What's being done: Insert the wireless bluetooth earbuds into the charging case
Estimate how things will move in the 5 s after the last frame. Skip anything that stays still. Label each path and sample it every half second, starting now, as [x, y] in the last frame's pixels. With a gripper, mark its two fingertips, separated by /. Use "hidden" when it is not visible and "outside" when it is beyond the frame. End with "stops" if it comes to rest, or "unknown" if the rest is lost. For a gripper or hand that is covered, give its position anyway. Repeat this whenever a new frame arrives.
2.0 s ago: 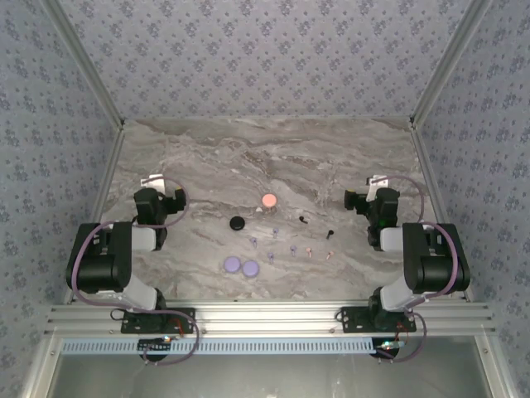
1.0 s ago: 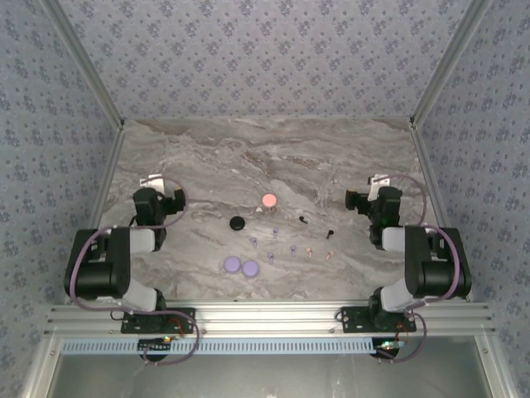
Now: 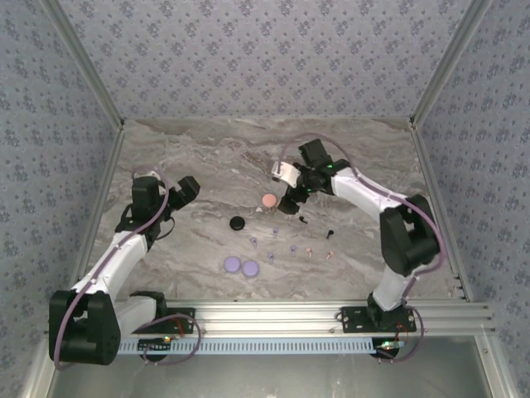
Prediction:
pink charging case: [269, 201] [269, 201] [269, 201] [272, 197] [276, 183] hidden hidden hidden hidden [277, 181] [278, 182]
robot's left gripper: [174, 197]/[194, 183] [173, 201]/[193, 186] [171, 203]/[192, 187] [173, 202]/[194, 187] [221, 188]/[237, 183] [258, 187]/[270, 187] [273, 188]/[279, 188] [273, 188]/[280, 188] [273, 187]/[277, 187] [271, 181]/[273, 183] [276, 188]/[278, 191]
robot's right gripper: [279, 204]/[289, 179] [275, 213]/[272, 187] [272, 212]/[269, 193] [272, 209]/[270, 197] [276, 190]/[279, 175] [275, 191]/[278, 175] [272, 194]/[276, 177] [273, 192]/[278, 176] [274, 192]/[279, 174] [293, 189]/[305, 164] [287, 187]/[298, 170]

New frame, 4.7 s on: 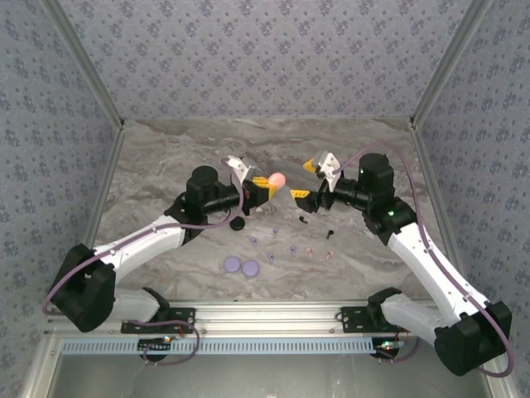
pink charging case: [277, 181] [279, 183] [278, 187] [272, 190] [267, 190] [267, 191] [267, 192] [267, 191] [271, 189] [275, 187] [275, 185]
pink earbud: [329, 255] [329, 255] [329, 255] [329, 255] [329, 255] [329, 255] [329, 255] [328, 238] [325, 220] hidden hidden
robot's left gripper: [272, 184]/[274, 187] [276, 187]/[278, 190] [276, 189]/[278, 192] [266, 197]/[268, 201] [262, 195]/[264, 198] [262, 196]/[264, 200] [262, 198]/[264, 201] [262, 197]/[264, 201] [267, 196]/[269, 200] [272, 191]/[274, 195] [272, 191]/[274, 194]
robot's right gripper: [291, 191]/[304, 168] [285, 183]/[296, 167] [284, 174]/[297, 159] [309, 190]/[327, 182] [322, 243]/[335, 243] [325, 251]/[335, 251] [327, 251]/[336, 252] [328, 249]/[333, 249] [312, 181]/[317, 180] [282, 176]/[287, 175] [282, 178]/[287, 177]

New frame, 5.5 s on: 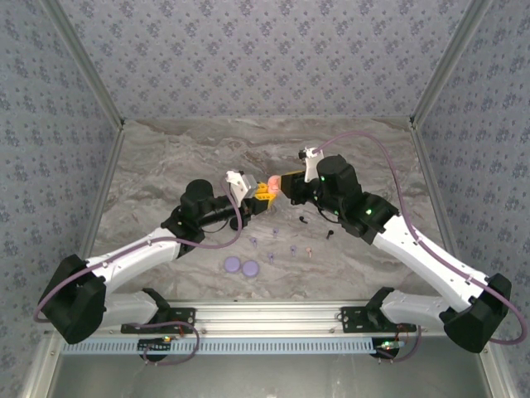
pink charging case: [275, 185] [275, 184] [268, 179] [263, 177] [261, 179] [261, 180] [262, 181] [264, 183] [268, 183] stops
robot's left gripper: [272, 190]/[274, 194] [273, 191]/[274, 194] [265, 186]/[267, 190] [258, 184]/[261, 187] [257, 186]/[260, 189] [257, 186]/[259, 190] [257, 186]/[259, 190] [260, 189]/[263, 192] [267, 188]/[270, 191] stops
robot's right gripper: [282, 178]/[286, 177] [276, 184]/[288, 181] [302, 195]/[317, 194] [309, 250]/[322, 248] [305, 254]/[316, 253] [304, 252]/[313, 251] [306, 246]/[311, 245] [302, 201]/[306, 201] [283, 178]/[288, 177] [271, 178]/[275, 176] [271, 177]/[275, 175]

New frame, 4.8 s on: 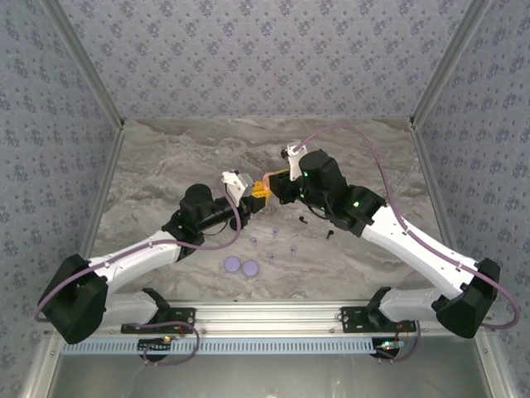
pink charging case: [271, 182] [271, 182] [271, 182] [271, 182] [271, 182] [272, 181] [272, 181] [270, 180] [268, 179] [249, 168] [233, 163]
robot's left gripper: [268, 188]/[270, 191] [268, 188]/[270, 191] [268, 188]/[270, 191] [268, 188]/[270, 192] [268, 188]/[270, 191] [269, 187]/[271, 190] [270, 188]/[272, 191] [271, 188]/[273, 192] [269, 189]/[271, 192] [238, 160]/[240, 161] [232, 170]/[235, 170]
robot's right gripper: [271, 177]/[275, 176] [270, 177]/[274, 175] [268, 179]/[273, 177] [269, 181]/[274, 179] [265, 180]/[278, 174] [278, 178]/[300, 170] [261, 186]/[277, 177] [265, 188]/[279, 177] [285, 183]/[309, 173] [328, 196]/[360, 198] [332, 198]/[364, 201]

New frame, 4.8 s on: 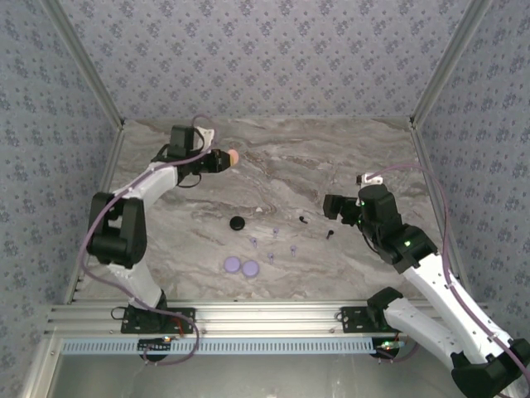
pink charging case: [232, 158] [234, 170] [235, 179] [235, 179] [235, 179] [235, 179] [235, 179] hidden hidden hidden hidden
purple charging case: [250, 268] [250, 268] [250, 268] [250, 268] [250, 268] [250, 268] hidden hidden hidden [279, 186] [277, 186]
robot's left gripper: [229, 161]/[232, 161] [235, 182]/[238, 181] [225, 182]/[237, 178] [210, 176]/[226, 174] [197, 180]/[216, 178] [194, 181]/[214, 179] [194, 182]/[214, 179] [205, 178]/[222, 178] [243, 177]/[254, 186] [264, 182]/[271, 196] [275, 187]/[279, 194]
robot's right gripper: [331, 197]/[363, 200] [336, 200]/[368, 204] [330, 199]/[360, 202] [277, 234]/[306, 223] [242, 269]/[263, 248] [244, 276]/[259, 258] [248, 273]/[258, 261] [257, 230]/[268, 219] [280, 195]/[290, 180] [276, 194]/[282, 179] [274, 195]/[280, 179]

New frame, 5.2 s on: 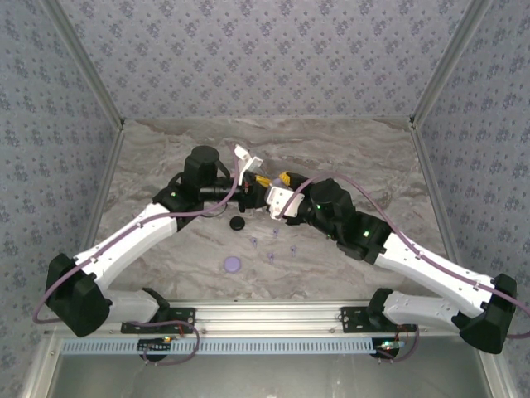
robot's left gripper: [277, 189]/[279, 193] [274, 187]/[276, 190] [270, 186]/[272, 190] [269, 184]/[271, 188] [268, 182]/[270, 187] [274, 192]/[276, 197] stops
robot's right gripper: [274, 195]/[281, 179] [285, 201]/[304, 167] [283, 192]/[303, 166] [277, 182]/[297, 158] [278, 175]/[298, 152] [278, 171]/[299, 149] [286, 182]/[305, 156] [282, 192]/[298, 166] [279, 186]/[296, 161] [278, 183]/[295, 158] [277, 182]/[294, 157]

